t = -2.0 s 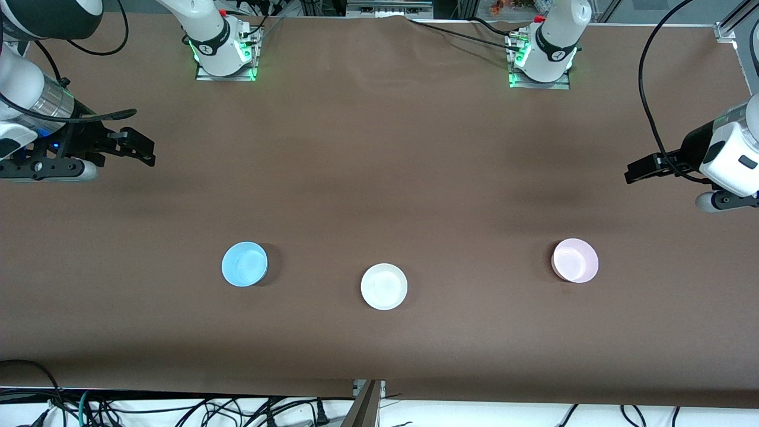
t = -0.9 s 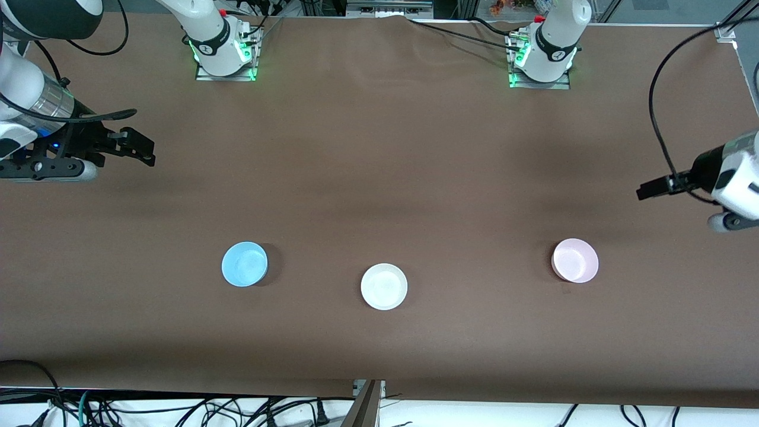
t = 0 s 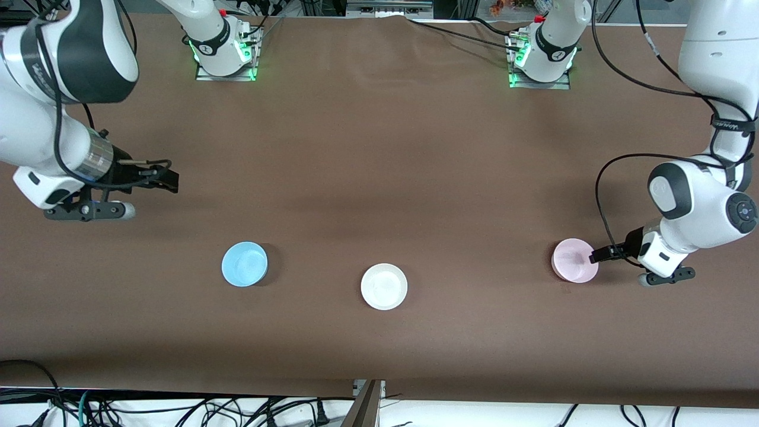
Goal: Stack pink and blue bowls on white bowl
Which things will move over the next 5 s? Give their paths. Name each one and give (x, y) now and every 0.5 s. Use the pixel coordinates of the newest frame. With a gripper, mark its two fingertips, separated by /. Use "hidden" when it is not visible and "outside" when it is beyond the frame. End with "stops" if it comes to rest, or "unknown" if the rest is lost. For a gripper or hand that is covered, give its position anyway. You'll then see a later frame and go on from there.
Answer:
pink bowl: (575, 260) (575, 260) (567, 262) (527, 270) (436, 257) (388, 260) (384, 278) (386, 281) stops
blue bowl: (244, 263) (244, 263) (244, 263) (244, 263) (246, 263) (257, 261) (277, 256) (293, 254) stops
robot's left gripper: (592, 260)/(620, 255) (583, 261)/(599, 259) (588, 260)/(589, 260) (544, 275)/(545, 275) (453, 256)/(454, 256) (404, 257)/(405, 257) (403, 275)/(404, 275) stops
robot's right gripper: (132, 190)/(174, 189) (144, 205)/(184, 204) (195, 262)/(228, 259) (209, 269)/(237, 266) (224, 268)/(227, 268) (234, 265)/(235, 265) (255, 258)/(256, 258) (270, 256)/(271, 256) stops

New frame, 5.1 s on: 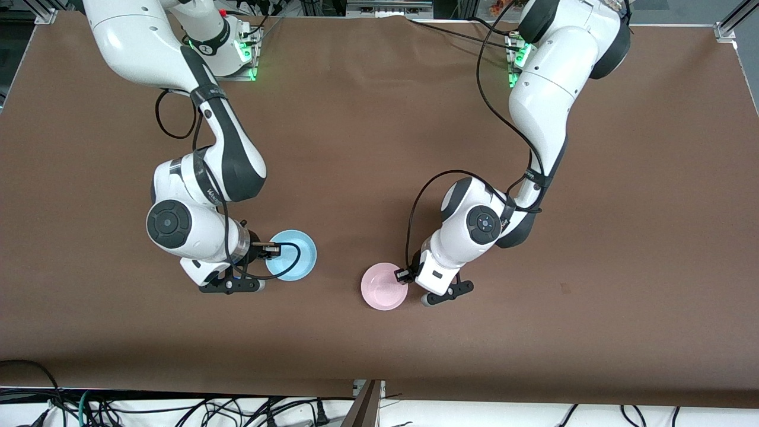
blue bowl: (291, 255) (331, 251) (370, 247) (382, 280) stops
robot's left gripper: (401, 281)/(406, 279) (408, 285)/(417, 282) (494, 277)/(520, 272) (599, 235)/(639, 234) (643, 192)/(689, 193) (641, 183)/(687, 184) stops
robot's right gripper: (267, 256)/(268, 256) (277, 253)/(278, 253) (348, 246)/(349, 246) (360, 277)/(361, 277) (363, 283)/(364, 283) (364, 281)/(364, 281) (362, 276)/(363, 276) (360, 275)/(367, 276) (343, 271)/(373, 275) (296, 258)/(332, 260) (279, 248)/(317, 249)

